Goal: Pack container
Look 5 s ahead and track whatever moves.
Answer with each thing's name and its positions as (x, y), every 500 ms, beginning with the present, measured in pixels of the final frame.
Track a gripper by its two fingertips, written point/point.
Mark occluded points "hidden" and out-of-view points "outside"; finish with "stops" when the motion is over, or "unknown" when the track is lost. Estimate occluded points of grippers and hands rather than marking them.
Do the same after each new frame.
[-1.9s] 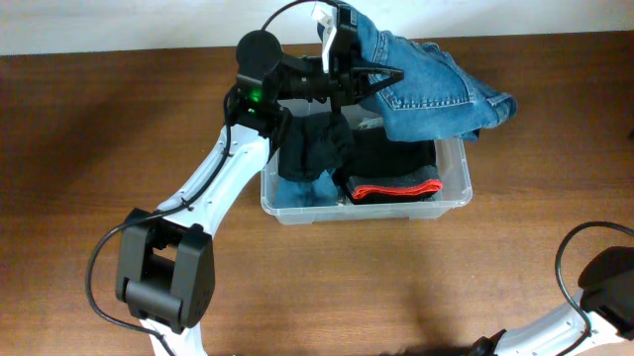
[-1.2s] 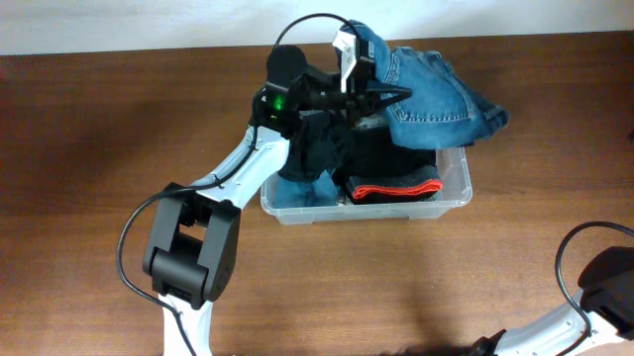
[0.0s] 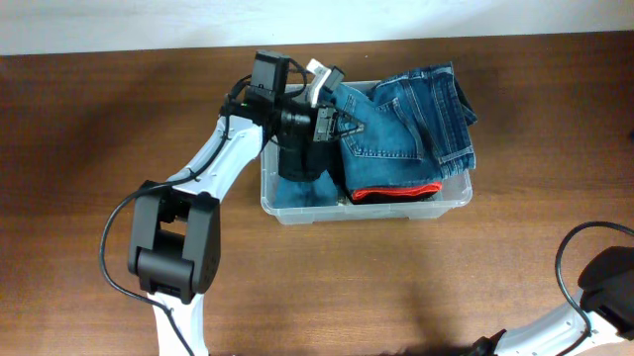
folded blue jeans: (402, 133) (382, 142) (367, 147) (362, 147) stops
robot's left gripper: (361, 125)/(362, 126) (337, 139)/(339, 139) (312, 151)/(325, 150) (282, 119)/(317, 121) (328, 129)/(361, 142) (338, 158)/(370, 169) (336, 154)/(373, 166) (339, 130)/(384, 139) (336, 141)/(380, 152) (280, 95)/(330, 98) (294, 137)/(338, 140)

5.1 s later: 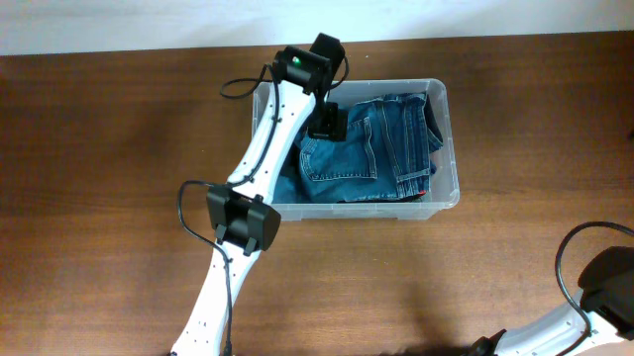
robot's left gripper: (294, 135)/(338, 138) (307, 94)/(308, 94) (304, 144)/(304, 144) (297, 132)/(297, 132) (210, 131)/(210, 131) (83, 263)/(83, 263) (138, 251)/(191, 223) (172, 237)/(219, 211) (189, 250)/(235, 231) (189, 261)/(235, 242) (182, 271)/(224, 248)

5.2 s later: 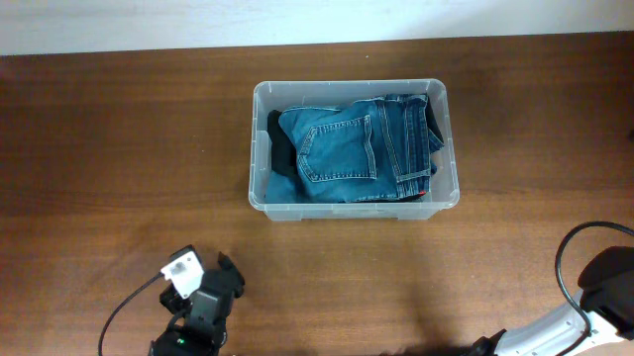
robot's left gripper: (180, 277)/(222, 255) (154, 272)/(192, 243) (141, 257)/(186, 234) (122, 247)/(170, 224) (131, 238)/(185, 224) (145, 231)/(201, 227) stops
robot's right gripper: (632, 136)/outside (632, 136)/outside (632, 136)/outside (632, 136)/outside (632, 136)/outside (632, 136)/outside (632, 136)/outside (523, 107)/(576, 120) (386, 127)/(437, 109) (424, 158)/(484, 127) (413, 201)/(460, 184)

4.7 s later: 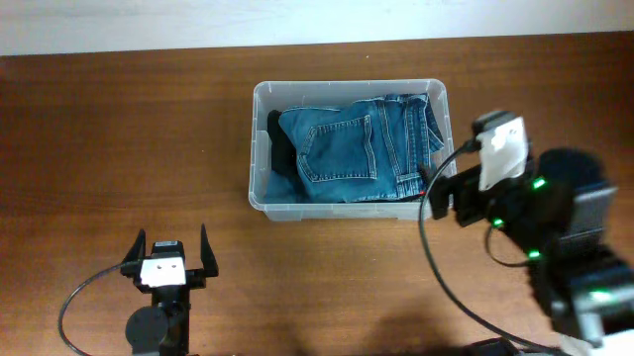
robot's right gripper: (420, 168)/(475, 144) (414, 219)/(458, 205) (411, 232)/(454, 217) (416, 238)/(461, 224) (423, 227)/(471, 213) (428, 223)/(478, 208) (438, 219)/(490, 209) (434, 221)/(486, 209) (426, 223)/(477, 208) stops

